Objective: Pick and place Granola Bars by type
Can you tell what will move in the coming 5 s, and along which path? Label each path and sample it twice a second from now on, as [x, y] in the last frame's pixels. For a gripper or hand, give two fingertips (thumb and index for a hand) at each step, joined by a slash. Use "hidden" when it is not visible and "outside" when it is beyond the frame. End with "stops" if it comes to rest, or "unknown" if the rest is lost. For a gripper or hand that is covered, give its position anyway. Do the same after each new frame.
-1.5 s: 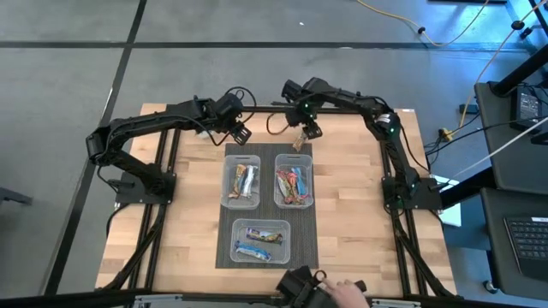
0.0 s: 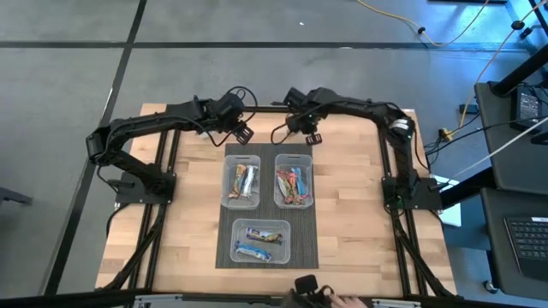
brown and silver granola bar: [292, 131] [288, 135] [281, 148] [273, 162] [266, 174] [266, 173] [266, 171] [261, 166] [259, 164] [259, 163] [252, 167]
robot's left gripper: [239, 121]/[245, 126] [262, 130]/[267, 137] [262, 149]/[264, 156] [260, 167]/[261, 174] [260, 168]/[261, 176] [260, 167]/[261, 175] [260, 164]/[261, 177] [262, 158]/[262, 172] [262, 155]/[262, 166] [262, 159]/[262, 164] [243, 172]/[245, 174]
robot's right gripper: [305, 132]/[304, 129] [294, 136]/[294, 134] [270, 168]/[270, 165] [262, 172]/[262, 169] [266, 179]/[266, 177] [266, 179]/[266, 177] [266, 176]/[266, 173] [261, 172]/[261, 170] [259, 171]/[259, 168] [261, 175]/[260, 167] [282, 173]/[285, 163]

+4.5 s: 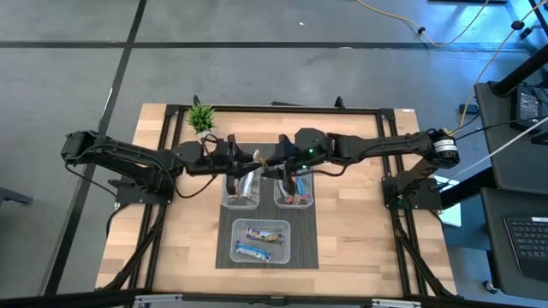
brown and silver granola bar: [259, 163] [252, 167] [245, 171] [239, 175] [240, 176] stops
robot's left gripper: [262, 159]/[262, 164] [243, 172]/[245, 174] [243, 177]/[245, 179] [243, 174]/[245, 176] [243, 175]/[246, 177] [243, 172]/[246, 174] [242, 171]/[249, 175] [243, 170]/[249, 176] [237, 154]/[239, 162] [214, 143]/[217, 152] [201, 142]/[203, 152]
robot's right gripper: [261, 175]/[260, 167] [282, 173]/[285, 163] [278, 170]/[280, 161] [278, 170]/[281, 161] [278, 170]/[281, 161] [279, 171]/[282, 161] [286, 170]/[287, 160] [310, 171]/[314, 159] [335, 174]/[339, 163] [332, 185]/[332, 174] [340, 182]/[340, 171]

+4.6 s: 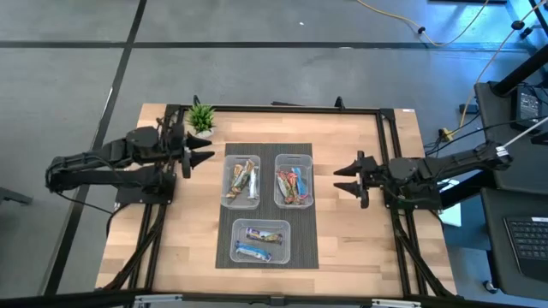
hand on the right: outside outside outside outside outside outside outside outside outside [526, 300]/[533, 288] [507, 276]/[512, 269]
robot's left gripper: [213, 144]/[216, 153] [198, 142]/[199, 152] [201, 148]/[202, 158] [213, 154]/[212, 165] [213, 154]/[213, 164] [217, 156]/[218, 166] stops
robot's right gripper: [334, 185]/[334, 174] [342, 180]/[341, 170] [347, 178]/[346, 167] [349, 179]/[347, 168] [347, 183]/[345, 171] stops

